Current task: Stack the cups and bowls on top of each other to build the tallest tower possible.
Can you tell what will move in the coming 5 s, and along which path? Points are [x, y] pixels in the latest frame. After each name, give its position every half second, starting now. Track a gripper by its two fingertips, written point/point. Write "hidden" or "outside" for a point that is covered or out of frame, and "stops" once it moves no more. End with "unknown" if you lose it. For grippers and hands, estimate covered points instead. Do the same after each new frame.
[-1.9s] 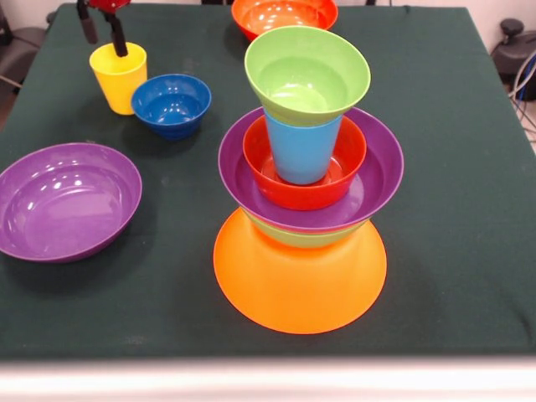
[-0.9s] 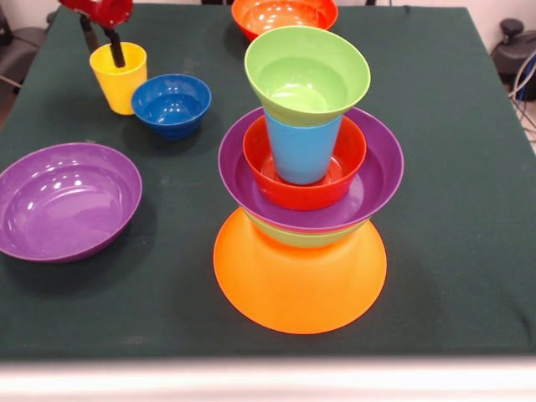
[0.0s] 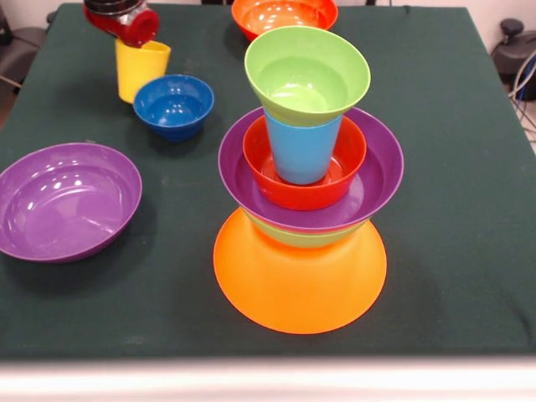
yellow cup: [141, 70] [139, 70] [129, 53] [121, 32] [116, 22] [120, 27] [129, 20] [117, 1] [134, 0] [200, 0] [255, 0]
robot gripper: [128, 58]/[135, 61] [121, 54]/[129, 58] [110, 35]/[117, 38] [102, 12]/[110, 15] [95, 0]/[103, 3] outside outside outside outside outside outside

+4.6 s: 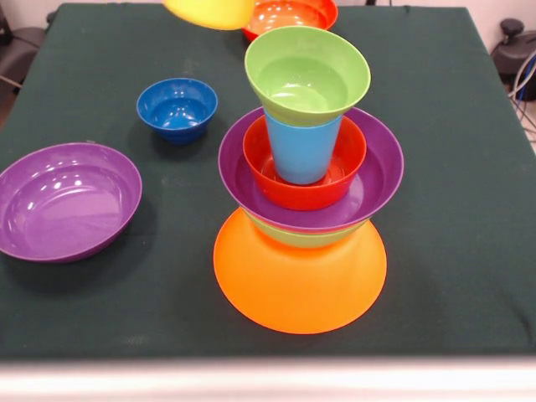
yellow cup: [216, 0] [265, 0] [259, 3] [272, 23] [288, 26] [295, 27] [303, 37] [310, 44] [317, 43] [327, 36] [332, 32]
small green bowl: [307, 75] [307, 75] [307, 75] [307, 75] [307, 75] [307, 75] [307, 76] [302, 75] [298, 69] [302, 66] [297, 74]
light blue cup: [302, 142] [302, 142] [302, 142] [302, 142] [302, 142] [302, 142] [303, 142] [300, 140] [295, 133] [294, 129] [291, 137]
robot gripper: outside outside outside outside [237, 15]/[248, 18] [246, 20]/[257, 23] [257, 34]/[268, 37] [265, 43]/[276, 46] [273, 44]/[284, 48] [283, 39]/[294, 41] [290, 31]/[301, 33]

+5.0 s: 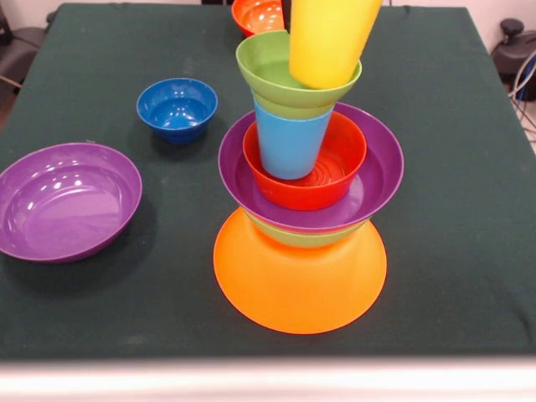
yellow cup: [332, 32] [333, 27] [333, 27] [329, 29] [325, 29] [321, 29] [316, 29] [312, 29] [305, 29] [288, 30] [281, 40]
small green bowl: [297, 74] [292, 76] [293, 75] [290, 76] [287, 77] [286, 77] [286, 77] [286, 77] [286, 77] [286, 77] [280, 75]
robot gripper: [290, 31]/[301, 33] [291, 23]/[302, 27] [291, 23]/[302, 27] [287, 25]/[298, 28] [283, 25]/[294, 29] [279, 26]/[290, 29] [274, 26]/[285, 29] [270, 25]/[281, 29] [264, 25]/[275, 28] [247, 23]/[258, 27] [226, 22]/[259, 32]

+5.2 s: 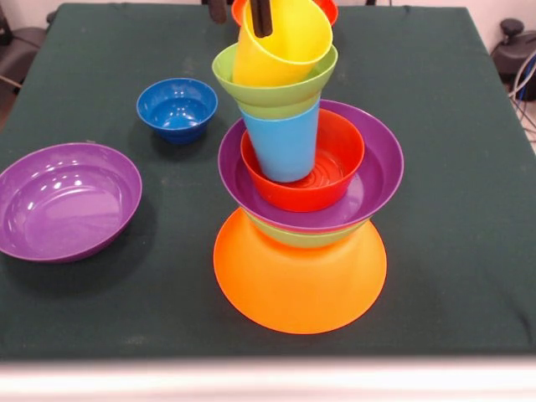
robot gripper: [219, 21]/[263, 35] [218, 21]/[263, 35] [218, 21]/[264, 35] [220, 21]/[265, 35] [227, 23]/[259, 33] [237, 26]/[250, 31] [236, 26]/[250, 31] [230, 24]/[259, 33] [224, 22]/[269, 35] stops

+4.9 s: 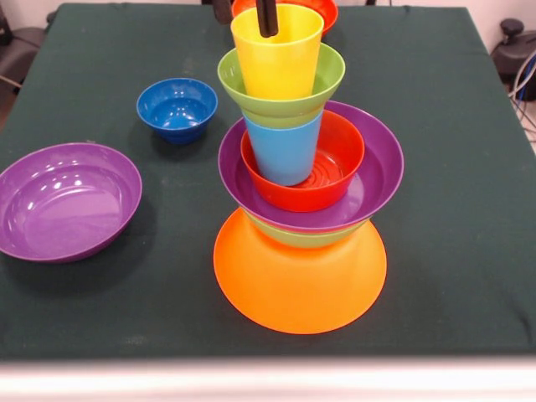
robot gripper: [224, 22]/[269, 35] [219, 14]/[266, 26] [215, 0]/[263, 11] outside outside outside outside outside [27, 22]/[49, 41] [63, 42]/[86, 60] [101, 53]/[126, 70]

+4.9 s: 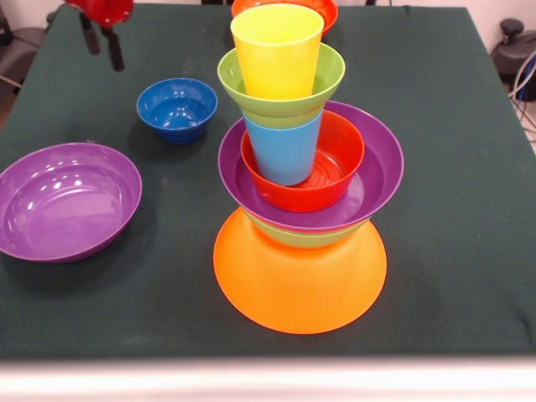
robot gripper: [95, 53]/[119, 70] [126, 56]/[154, 72] [144, 61]/[175, 76] [152, 69]/[182, 84] [157, 74]/[186, 88] [160, 83]/[187, 97] [160, 109]/[181, 121] [163, 115]/[173, 120] [145, 108]/[168, 120] [122, 90]/[147, 107] [108, 82]/[131, 99]

